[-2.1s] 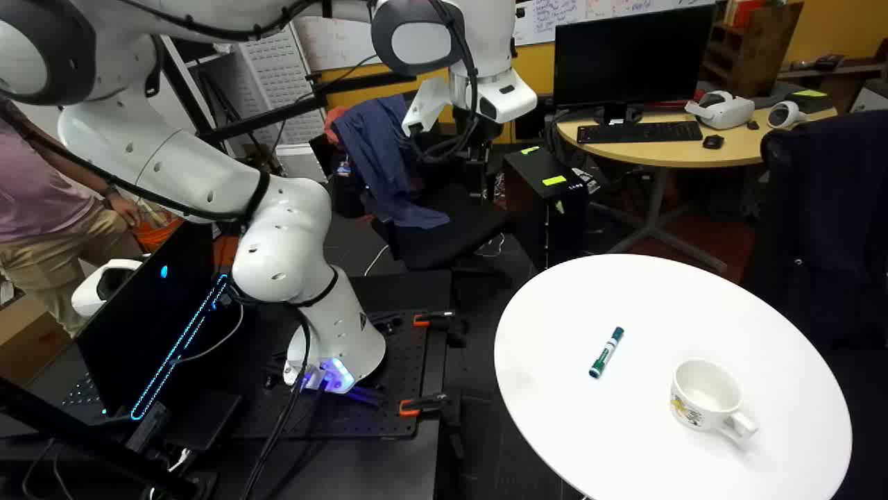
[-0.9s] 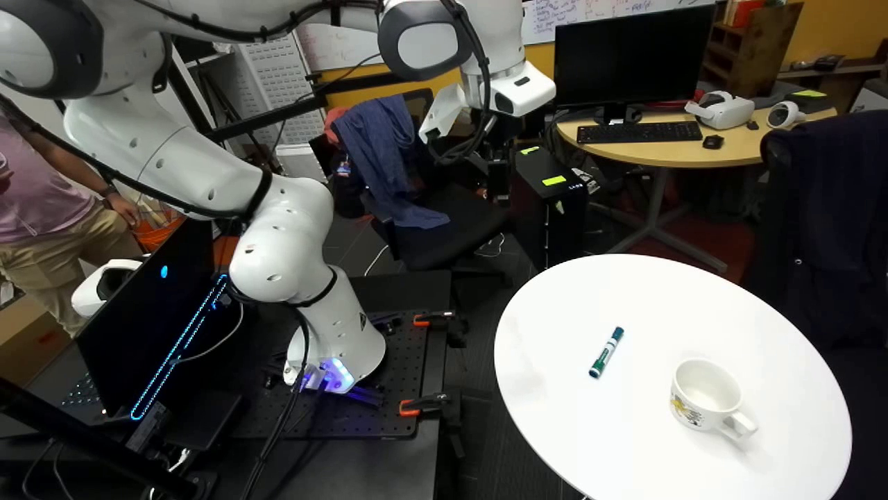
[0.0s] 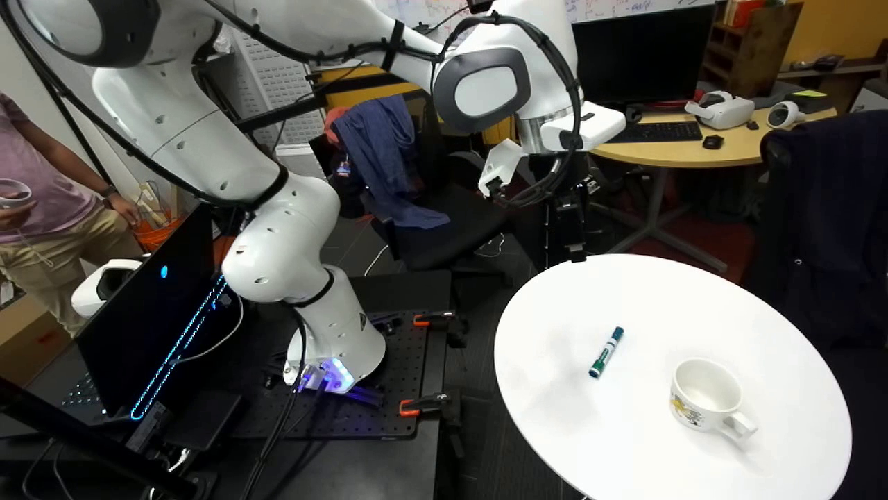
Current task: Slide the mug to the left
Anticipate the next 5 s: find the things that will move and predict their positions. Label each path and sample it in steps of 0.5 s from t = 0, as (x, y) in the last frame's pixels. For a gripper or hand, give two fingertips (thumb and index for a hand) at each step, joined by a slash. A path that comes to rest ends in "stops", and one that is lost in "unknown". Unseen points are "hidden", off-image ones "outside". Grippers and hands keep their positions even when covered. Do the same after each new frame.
hand on the left: (19, 193)/(36, 207) (42, 207)/(61, 221) (57, 216)/(77, 230) (65, 230)/(81, 244) (66, 240)/(82, 254) (70, 246)/(85, 260) (77, 253)/(91, 266) outside outside (7, 185)/(21, 199) (11, 196)/(26, 208)
hand on the right: (122, 217)/(136, 226) (122, 217)/(136, 226) (122, 215)/(136, 225) (120, 212)/(134, 222) (114, 209)/(128, 218) stops
gripper: (581, 258)/(576, 229) (609, 273)/(597, 245) (654, 276)/(635, 247) (668, 304)/(648, 273) (665, 327)/(646, 294) (663, 342)/(644, 309) (669, 348)/(649, 314) (677, 357)/(654, 323) (677, 359)/(654, 325) (687, 376)/(664, 340) (710, 382)/(682, 346)

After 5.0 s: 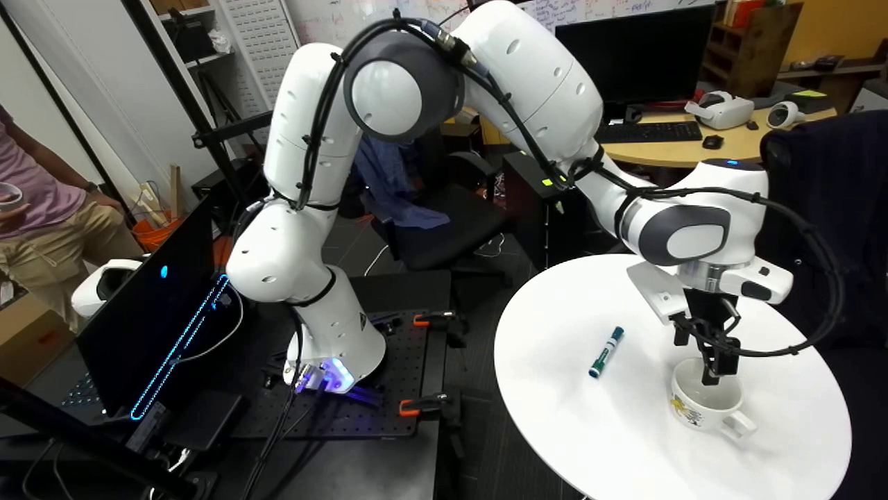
white mug with yellow print: (709, 399) (709, 399) (709, 399) (723, 398) (726, 393) (721, 379) (713, 361) (702, 340) (689, 321) (675, 303) (665, 293)
hand on the left: (11, 196)/(26, 208) (7, 201)/(22, 215) (6, 203)/(19, 217) (7, 199)/(22, 212) (12, 190)/(29, 204) (19, 179)/(38, 193) (28, 166)/(50, 180) (39, 154)/(64, 166) (50, 147)/(75, 159) (57, 145)/(81, 157) (61, 144)/(85, 157)
gripper: (710, 382)/(682, 346) (718, 388)/(688, 351) (714, 385)/(700, 367) (710, 378)/(706, 373) (709, 375)/(705, 370) (704, 363)/(700, 358) (694, 342)/(690, 339) (685, 325)/(681, 322) (672, 304)/(668, 302) (656, 284)/(652, 282) (649, 281)/(645, 279)

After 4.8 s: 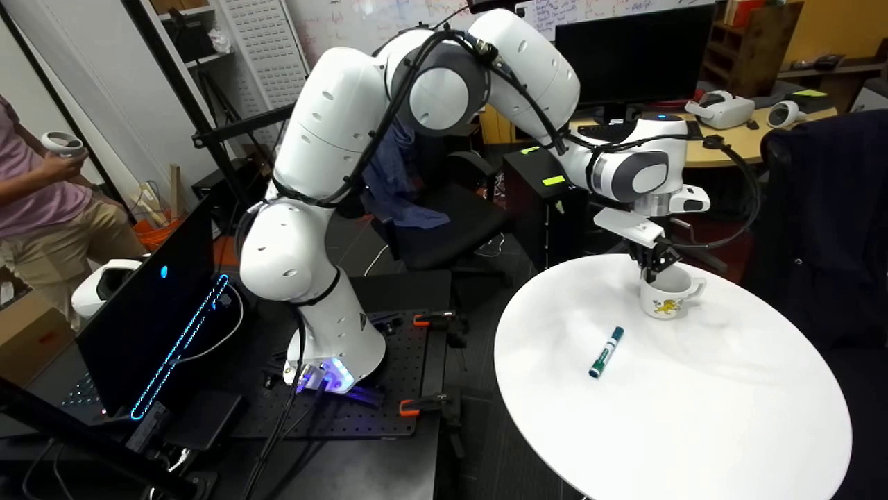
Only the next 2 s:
hand on the left: (61, 143)/(85, 156) (61, 146)/(85, 158) (57, 142)/(83, 154) (30, 125)/(55, 136) outside
gripper: (651, 281)/(647, 279) (649, 281)/(645, 279) (661, 282)/(641, 273) (676, 279)/(641, 262) (692, 268)/(659, 249)

